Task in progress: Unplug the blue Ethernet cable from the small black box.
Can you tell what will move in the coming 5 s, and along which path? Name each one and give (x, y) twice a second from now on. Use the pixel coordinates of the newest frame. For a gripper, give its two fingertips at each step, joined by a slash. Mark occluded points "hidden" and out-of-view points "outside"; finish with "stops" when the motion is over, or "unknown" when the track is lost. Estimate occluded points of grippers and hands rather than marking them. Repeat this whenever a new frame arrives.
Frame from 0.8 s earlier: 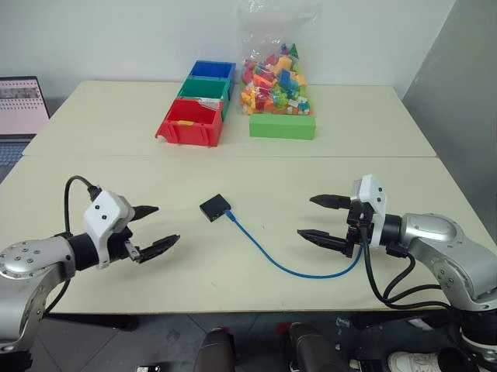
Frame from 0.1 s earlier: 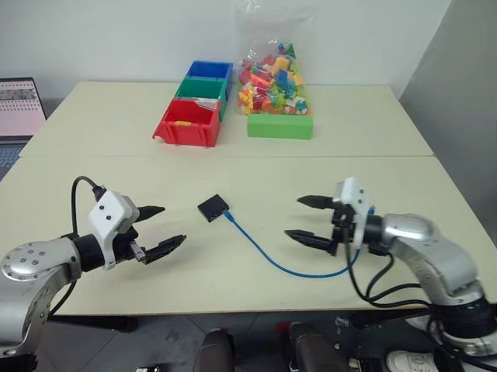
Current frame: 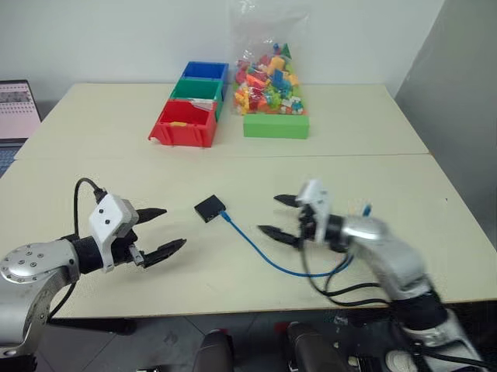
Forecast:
small black box: (215, 208) (215, 208) (218, 208) (208, 211) (200, 220) (201, 222) (210, 225) (220, 228) (225, 229) stops
blue Ethernet cable: (303, 251) (303, 251) (306, 251) (308, 245) (309, 243) (310, 243) (316, 244) (323, 246) (328, 247) (330, 246) (339, 245)
left gripper: (167, 211)/(186, 239) (163, 229)/(178, 260) (160, 221)/(177, 249) (182, 215)/(195, 235) (203, 216)/(213, 231) (207, 224)/(213, 232) (213, 227)/(219, 235) (221, 229)/(227, 239) (225, 230)/(231, 241) stops
right gripper: (273, 198)/(257, 226) (241, 209)/(221, 229) (239, 210)/(231, 219) (230, 204)/(229, 210) (223, 208)/(224, 215) (224, 208)/(225, 216) (234, 206)/(233, 221) (246, 203)/(242, 228) (249, 209)/(243, 231) (245, 214)/(241, 229) (243, 217)/(241, 226)

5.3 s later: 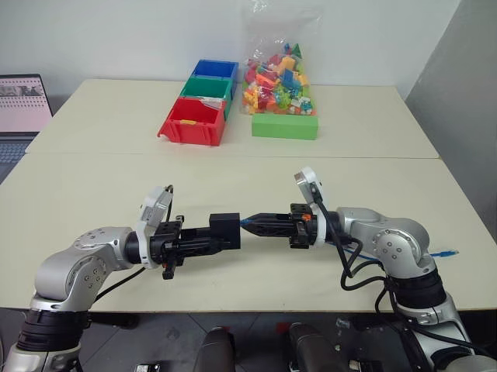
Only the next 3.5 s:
small black box: (224, 231) (222, 230) (220, 212) (220, 199) (182, 161) (182, 173) (181, 178) (180, 181)
blue Ethernet cable: (347, 243) (367, 245) (394, 232) stops
left gripper: (224, 232)/(231, 243) (221, 231)/(228, 243) (220, 215)/(226, 223) (221, 202)/(228, 208) (180, 164)/(189, 169) (167, 181)/(180, 190) (149, 194)/(168, 208) (130, 195)/(153, 213)
right gripper: (243, 220)/(241, 225) (265, 219)/(263, 223) (323, 157)/(320, 161) (328, 151)/(307, 157) (274, 174)/(259, 203) (282, 178)/(267, 206) (293, 183)/(278, 210) (308, 186)/(294, 214)

